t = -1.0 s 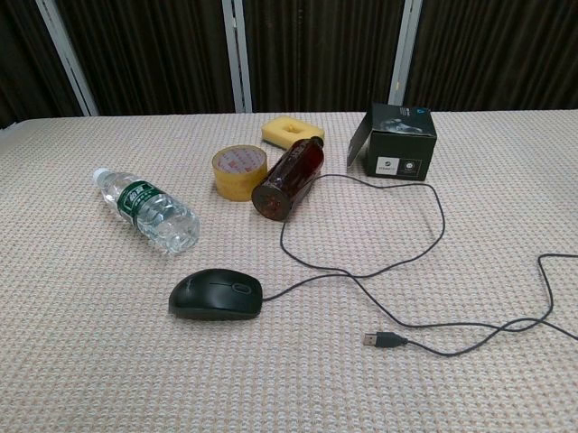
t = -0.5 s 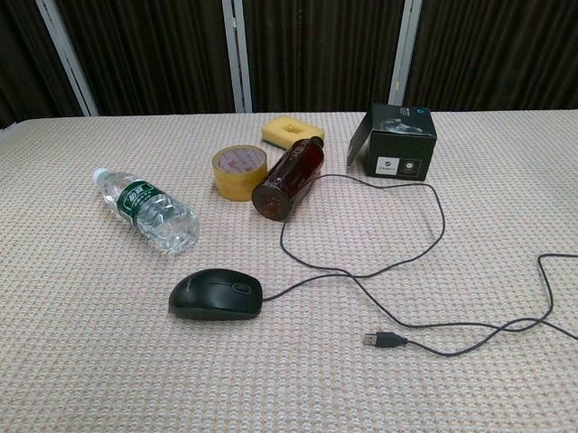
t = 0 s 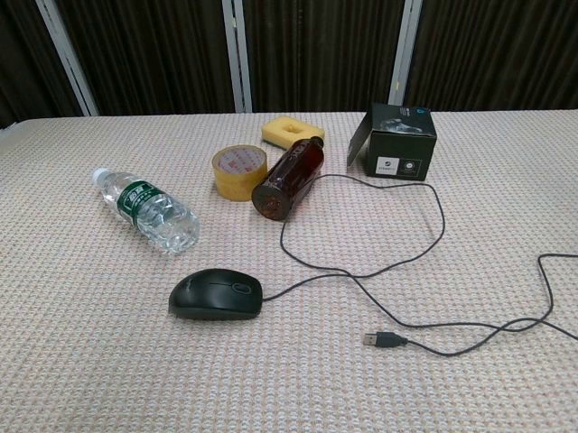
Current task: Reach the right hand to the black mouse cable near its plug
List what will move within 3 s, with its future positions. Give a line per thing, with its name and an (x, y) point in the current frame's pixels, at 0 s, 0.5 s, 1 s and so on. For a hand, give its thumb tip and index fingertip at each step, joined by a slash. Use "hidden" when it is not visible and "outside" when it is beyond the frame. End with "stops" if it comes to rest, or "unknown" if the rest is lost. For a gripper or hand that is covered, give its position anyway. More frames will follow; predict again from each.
right robot hand: outside (576, 212)/(564, 169) (433, 298)/(422, 262) (390, 333)/(383, 303) (386, 339)/(382, 318) (386, 352)/(383, 335) (380, 345)/(380, 336)

